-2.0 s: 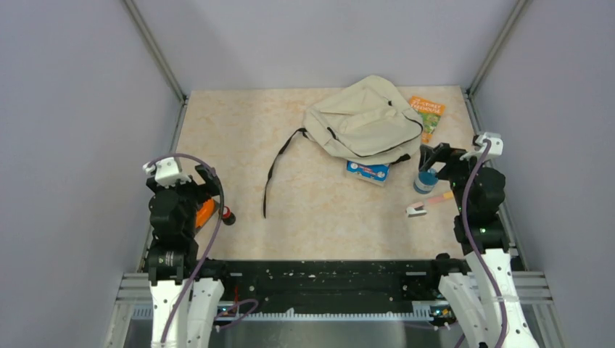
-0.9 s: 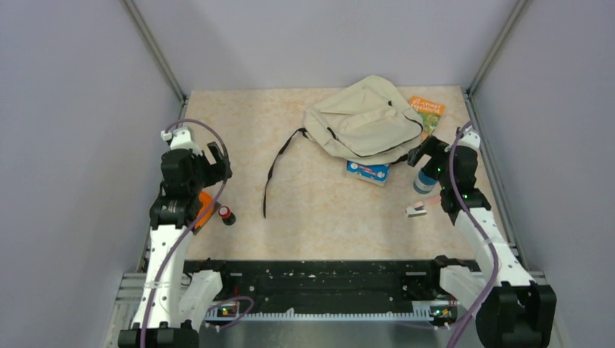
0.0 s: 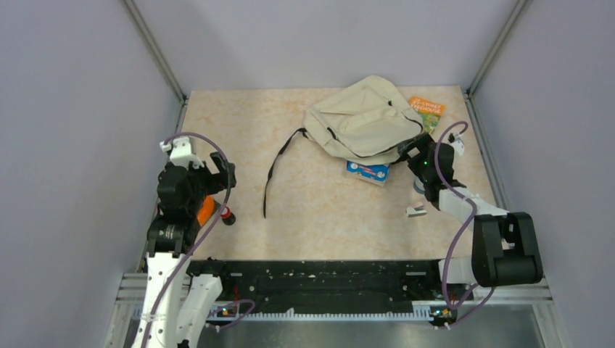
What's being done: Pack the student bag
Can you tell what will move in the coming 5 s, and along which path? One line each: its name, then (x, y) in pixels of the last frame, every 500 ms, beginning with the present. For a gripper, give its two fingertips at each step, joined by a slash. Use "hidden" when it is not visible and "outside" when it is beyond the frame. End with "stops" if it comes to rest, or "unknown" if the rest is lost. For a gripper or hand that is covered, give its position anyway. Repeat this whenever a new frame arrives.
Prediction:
cream fabric backpack: (365, 121) (365, 121) (364, 122) (353, 130) (318, 155) (308, 182) (310, 184) (310, 185) (310, 185) (310, 185) (306, 182)
robot's left gripper: (204, 171)/(232, 164) (204, 171)/(233, 165) (203, 171)/(232, 164) (217, 171)/(243, 168) (245, 173)/(268, 178) (268, 179)/(288, 190) (270, 182)/(290, 192) (279, 195)/(299, 200) (283, 214)/(303, 218) (290, 218)/(307, 223) (294, 218)/(308, 223)
robot's right gripper: (400, 145)/(415, 163) (396, 151)/(403, 160) (398, 147)/(399, 148) (391, 124)/(392, 124) (346, 140)/(346, 139) (354, 164)/(355, 164) (361, 161)/(384, 159) (353, 196)/(372, 197) (348, 209)/(360, 209) (352, 207)/(357, 207) (353, 187)/(354, 187)

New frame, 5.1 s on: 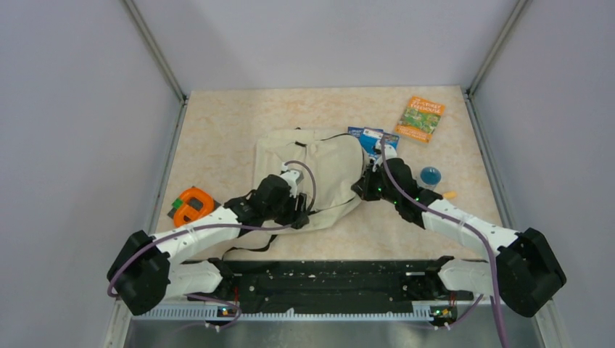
robot's left gripper: (295, 216)/(308, 221) (302, 213)/(311, 216) (304, 211)/(311, 214) (306, 215)/(310, 216) (313, 208)/(313, 208) (325, 206)/(325, 206) (347, 204)/(347, 204) (344, 203)/(344, 203) (314, 193)/(332, 198) (291, 202)/(311, 205) (289, 202)/(309, 204)
robot's right gripper: (353, 186)/(354, 186) (353, 186)/(354, 186) (354, 186)/(355, 186) (355, 185)/(356, 185) (355, 186)/(355, 186) (353, 186)/(354, 186) (351, 188)/(351, 188) (354, 186)/(366, 186) (346, 200)/(361, 193) (333, 199)/(345, 194) (336, 204)/(344, 201)

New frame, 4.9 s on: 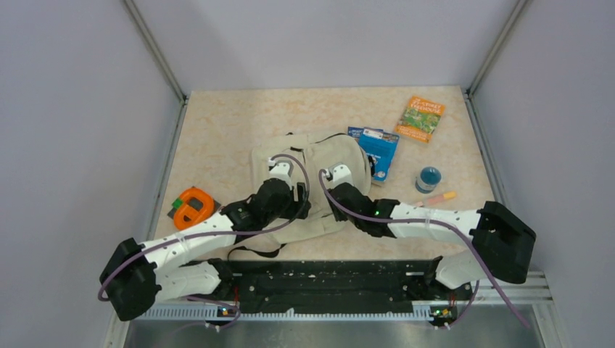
robot's left gripper: (289, 202)/(309, 205) (292, 189)/(312, 189) (299, 186)/(316, 185) (309, 185)/(310, 185) (306, 183)/(306, 183) (300, 183)/(300, 183) stops
robot's right gripper: (334, 204)/(342, 200) (339, 203)/(345, 200) (337, 207)/(342, 204) (343, 205)/(343, 205) (351, 201)/(351, 201) (356, 194)/(356, 194) (337, 207)/(342, 205) (337, 209)/(342, 208) (335, 209)/(341, 208) stops

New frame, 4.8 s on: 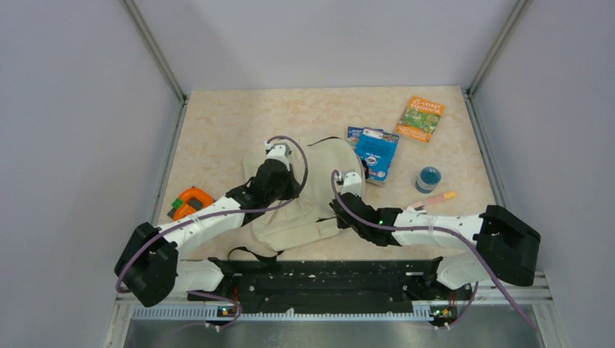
cream fabric backpack: (300, 191) (299, 192) (295, 192) (294, 193) (294, 193) (294, 193) (292, 194) (289, 196) (285, 199) (283, 203) (283, 206)
robot's left gripper: (299, 185)/(299, 185) (297, 187)/(297, 187) (292, 186)/(292, 186) (292, 186)/(310, 194) (324, 190)/(339, 203) (334, 188)/(349, 202) (345, 194)/(345, 194) (339, 199)/(339, 199) (333, 207)/(333, 207) (330, 223)/(330, 223) (323, 220)/(334, 232)
robot's right gripper: (337, 210)/(338, 210) (349, 204)/(350, 204) (363, 185)/(363, 185) (354, 180)/(354, 180) (354, 183)/(354, 183) (355, 184)/(355, 184) (355, 185)/(356, 185) (357, 179)/(357, 179) (353, 175)/(353, 175) (346, 170)/(346, 170) (345, 172)/(345, 172)

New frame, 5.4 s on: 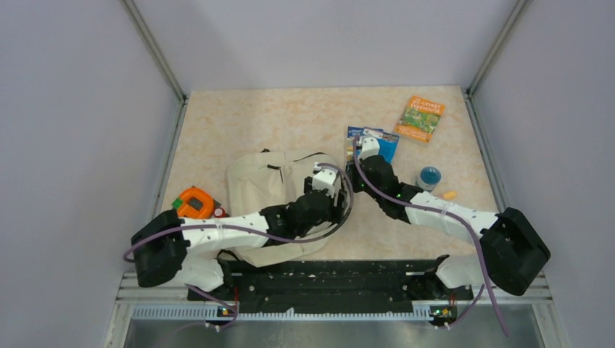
cream fabric backpack: (283, 207) (283, 207) (283, 207) (285, 209) (293, 217) (303, 226) (310, 234) (315, 241) stops
robot's left gripper: (326, 195)/(346, 204) (322, 195)/(344, 200) (333, 199)/(337, 200) (338, 204)/(338, 204) (348, 222)/(348, 222) (351, 237)/(351, 237) (353, 247)/(353, 247) (354, 255)/(354, 255) (343, 242)/(343, 242) (307, 223)/(309, 224) (322, 201)/(337, 211)
robot's right gripper: (347, 173)/(347, 173) (348, 174)/(348, 174) (348, 174)/(348, 174) (347, 173)/(348, 173) (346, 176)/(346, 176) (344, 176)/(345, 176) (335, 180)/(335, 180) (328, 170)/(328, 170) (328, 166)/(330, 165) (345, 178)/(368, 175) (356, 191)/(379, 189)

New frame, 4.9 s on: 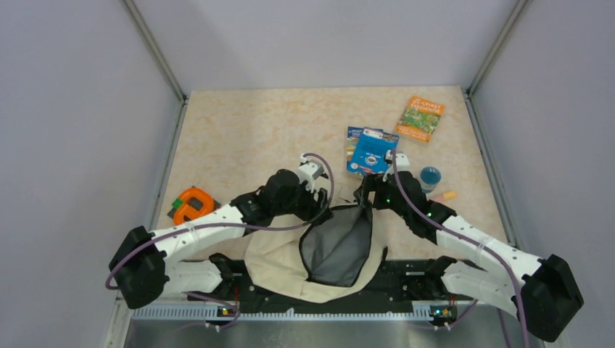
robot's left gripper: (318, 205)/(333, 215) (346, 212)/(351, 217) (351, 243)/(351, 243) (348, 241)/(350, 243) (344, 227)/(361, 239) (338, 199)/(357, 207) (350, 202)/(362, 212) (358, 202)/(366, 210) (364, 209)/(364, 210) (354, 196)/(354, 196) (335, 186)/(335, 186)
robot's right gripper: (356, 192)/(379, 190) (362, 185)/(386, 184) (364, 201)/(385, 199) (357, 203)/(378, 196) (355, 205)/(375, 200) (364, 218)/(376, 217) (369, 221)/(371, 221) (369, 221)/(371, 221) (370, 220)/(371, 220) (376, 217)/(377, 217) (377, 215)/(378, 215)

